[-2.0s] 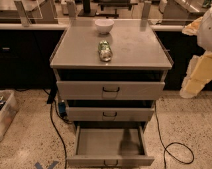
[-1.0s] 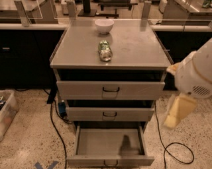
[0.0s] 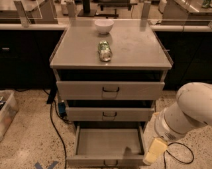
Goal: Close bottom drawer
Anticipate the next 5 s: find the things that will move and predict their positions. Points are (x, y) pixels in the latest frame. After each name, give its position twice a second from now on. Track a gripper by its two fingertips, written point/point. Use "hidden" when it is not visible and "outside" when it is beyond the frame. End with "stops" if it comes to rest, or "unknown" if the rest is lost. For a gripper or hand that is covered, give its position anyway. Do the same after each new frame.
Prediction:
robot gripper with yellow fingers: (147, 163)/(144, 160) (145, 163)/(142, 160) (142, 162)/(140, 159) (141, 159)/(140, 157) (143, 152)/(141, 150) (138, 162)/(136, 160) (128, 168)/(127, 168) (121, 168)/(120, 166) (121, 168)/(119, 165) (125, 168)/(123, 165) (128, 168)/(126, 165)

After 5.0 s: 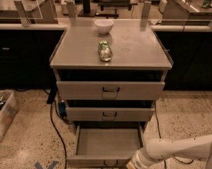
gray drawer with black handle: (110, 146) (110, 146) (110, 146) (110, 146) (110, 146) (110, 145) (110, 144) (110, 141) (110, 138) (110, 136) (110, 136)
robot gripper with yellow fingers: (128, 168)/(126, 165) (129, 168)/(128, 168) (131, 168)/(130, 168) (129, 168)/(128, 168) (127, 168)/(126, 168) (125, 167)/(124, 165) (123, 162)/(122, 160) (121, 159)/(120, 157) (120, 156)/(119, 153) (119, 153)/(118, 150) (120, 150)/(119, 147)

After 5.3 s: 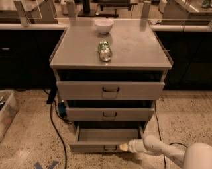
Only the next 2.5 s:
gray drawer with black handle: (110, 136) (109, 135) (109, 132) (109, 130) stops
robot gripper with yellow fingers: (120, 148)/(120, 146) (120, 145)/(119, 143) (120, 141)/(119, 139) (121, 138)/(120, 136) stops

